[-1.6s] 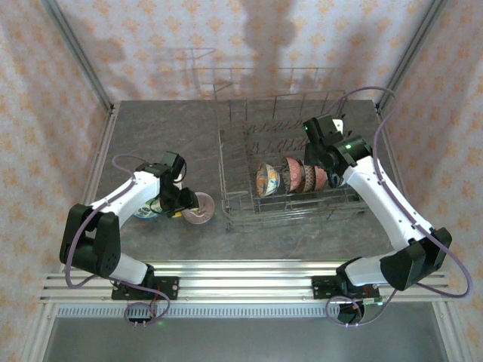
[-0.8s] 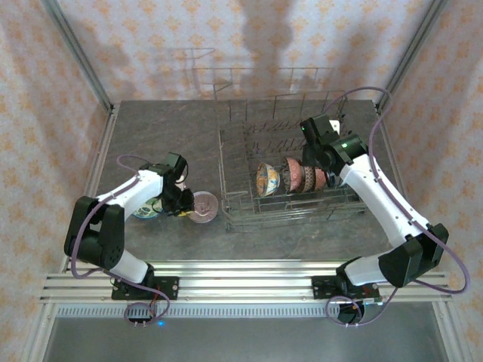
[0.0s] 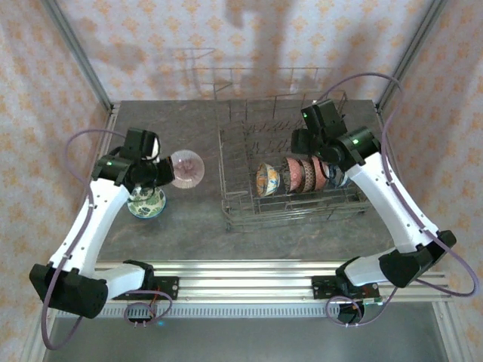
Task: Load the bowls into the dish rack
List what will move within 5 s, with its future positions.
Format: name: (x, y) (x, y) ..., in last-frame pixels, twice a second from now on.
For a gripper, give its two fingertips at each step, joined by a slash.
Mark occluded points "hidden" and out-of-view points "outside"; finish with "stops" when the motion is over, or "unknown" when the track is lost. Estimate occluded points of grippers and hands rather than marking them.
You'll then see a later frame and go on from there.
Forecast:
pink striped bowl: (185, 169) (205, 152) (224, 134) (227, 134) (227, 135) (236, 132) (258, 128) (304, 121) (333, 118) (338, 118) (328, 121)
robot's left gripper: (170, 176)/(170, 176) (190, 139)/(190, 139) (208, 136)/(208, 136) (211, 136)/(211, 136) (212, 136)/(212, 136) (209, 135)/(222, 133) (203, 130)/(223, 128) (188, 152)/(207, 147) (181, 159)/(199, 153) (177, 158)/(195, 151) (175, 159)/(193, 152)
robot's right gripper: (299, 141)/(321, 142) (258, 133)/(277, 129) (239, 135)/(256, 130) (246, 128)/(256, 126) (247, 129)/(249, 129) (257, 128)/(257, 128) (275, 129)/(275, 129) (333, 121)/(333, 121) (347, 119)/(347, 119) (344, 113)/(344, 113) (332, 113)/(332, 113)

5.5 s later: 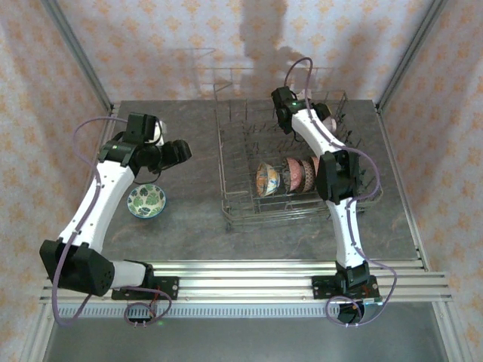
green leaf-patterned bowl: (146, 201) (146, 201) (146, 201) (146, 201) (147, 201) (150, 200) (152, 198) (155, 198) (156, 192) (162, 184) (179, 167)
robot's left gripper: (170, 162)/(187, 154) (140, 185)/(158, 173) (127, 207)/(143, 191) (127, 213)/(142, 200) (130, 212)/(142, 203) (134, 209)/(138, 206) (138, 210)/(139, 209) (141, 206)/(141, 206) (142, 201)/(142, 201) (149, 194)/(149, 193) (161, 166)/(161, 166)
robot's right gripper: (324, 117)/(329, 113) (315, 125)/(330, 116) (316, 135)/(339, 129) (311, 138)/(333, 133) (309, 140)/(330, 135) (309, 140)/(330, 135) (309, 141)/(330, 136) (308, 140)/(329, 135) (303, 133)/(324, 129) (284, 130)/(305, 125) (245, 131)/(264, 126)

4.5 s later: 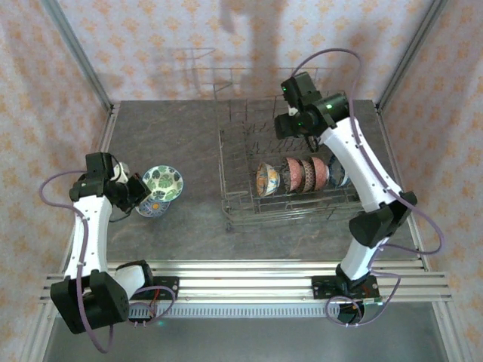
green leaf-patterned bowl: (162, 184) (179, 167) (196, 150) (210, 136) (213, 136) (216, 136) (221, 131) (275, 110) hidden hidden (302, 122)
robot's left gripper: (149, 193)/(149, 193) (161, 165)/(161, 165) (182, 149)/(182, 149) (194, 144)/(194, 144) (198, 145)/(198, 145) (198, 146)/(200, 145) (192, 142)/(205, 133) (161, 142)/(179, 134) (155, 168)/(172, 157) (146, 177)/(163, 165) (144, 182)/(160, 169)
robot's right gripper: (284, 130)/(305, 125) (244, 132)/(264, 127) (223, 138)/(240, 135) (225, 137)/(234, 136) (231, 135)/(233, 135) (234, 135)/(234, 135) (239, 132)/(239, 132) (292, 108)/(292, 108) (324, 112)/(324, 112) (320, 121)/(320, 121) (311, 120)/(311, 120)

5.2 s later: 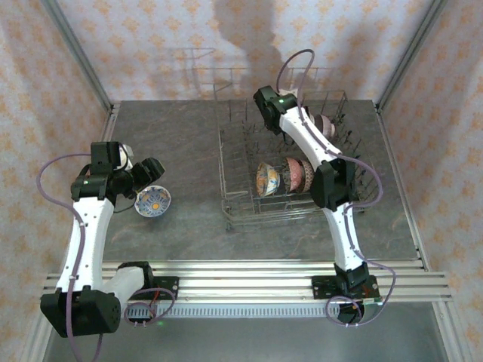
green leaf-patterned bowl: (302, 122) (299, 124) (293, 130) stops
blue and yellow mandala bowl: (152, 201) (152, 201) (152, 201) (152, 201) (152, 201) (156, 196) (160, 181) (180, 142) (202, 134) (210, 134) (214, 135)
robot's left gripper: (144, 183)/(160, 170) (141, 192)/(158, 179) (134, 204)/(152, 189) (132, 217)/(148, 201) (140, 218)/(150, 207) (147, 209)/(148, 208) (148, 199)/(149, 198) (170, 150)/(171, 149) (194, 143)/(196, 142) (200, 142)/(201, 141) (203, 143)/(204, 142)
robot's right gripper: (308, 120)/(308, 120) (303, 122)/(305, 121) (292, 133)/(301, 129) (292, 134)/(311, 126) (297, 141)/(319, 134) (299, 144)/(322, 138) (279, 132)/(302, 130) (243, 129)/(260, 129) (224, 131)/(236, 130) (227, 131)/(233, 131) (230, 133)/(235, 133)

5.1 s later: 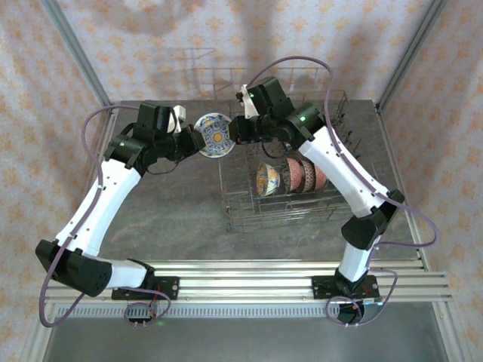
blue and yellow mandala bowl: (214, 135) (221, 134) (242, 122) (269, 112) hidden hidden hidden (271, 132) stops
robot's left gripper: (203, 143)/(205, 142) (203, 142)/(211, 138) (194, 140)/(214, 129) (177, 152)/(196, 140) (174, 162)/(193, 149) (172, 166)/(192, 153) (174, 166)/(193, 153) (174, 166)/(193, 153) (175, 165)/(193, 152) (190, 163)/(211, 153) (211, 155)/(229, 152)
robot's right gripper: (231, 133)/(234, 132) (239, 132)/(239, 132) (254, 123)/(254, 123) (297, 107)/(297, 107) (295, 116)/(295, 116) (291, 120)/(291, 120) (284, 123)/(286, 122) (281, 126)/(285, 124) (269, 131)/(280, 127) (266, 123)/(287, 119) (304, 140)/(328, 138)

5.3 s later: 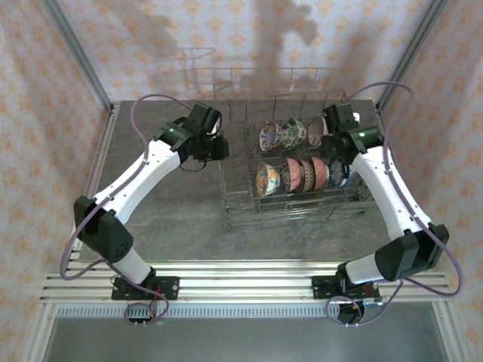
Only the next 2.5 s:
pink striped bowl: (320, 131) (306, 134) (300, 134) (286, 134) stops
green leaf-patterned bowl: (293, 132) (279, 134) (273, 134) (259, 134) stops
blue and yellow mandala bowl: (271, 135) (257, 135) (251, 134) (237, 135) (232, 135) (232, 135)
wire dish rack: (293, 160) (272, 158) (264, 158) (247, 158) (243, 158) (243, 158)
orange and blue floral bowl: (267, 179) (246, 177) (239, 177) (224, 177) stops
red patterned bowl: (293, 175) (272, 175) (264, 174) (249, 174) (244, 174) (244, 174)
brown lattice bowl: (306, 176) (284, 177) (276, 177) (260, 177) (256, 177) (256, 177)
red patterned bowl: (319, 173) (297, 176) (291, 176) (275, 175) (271, 176) (271, 176)
blue and white bowl: (341, 170) (321, 175) (315, 174) (299, 174) stops
robot's left gripper: (217, 152)/(224, 151) (198, 145)/(199, 144) (189, 144)/(190, 144) (166, 146)/(171, 145) (108, 136)/(140, 124) (120, 196)/(146, 185)
robot's right gripper: (331, 150)/(355, 151) (337, 150)/(361, 153) (338, 147)/(362, 151) (343, 147)/(367, 152) (353, 169)/(380, 179) (333, 172)/(358, 180)

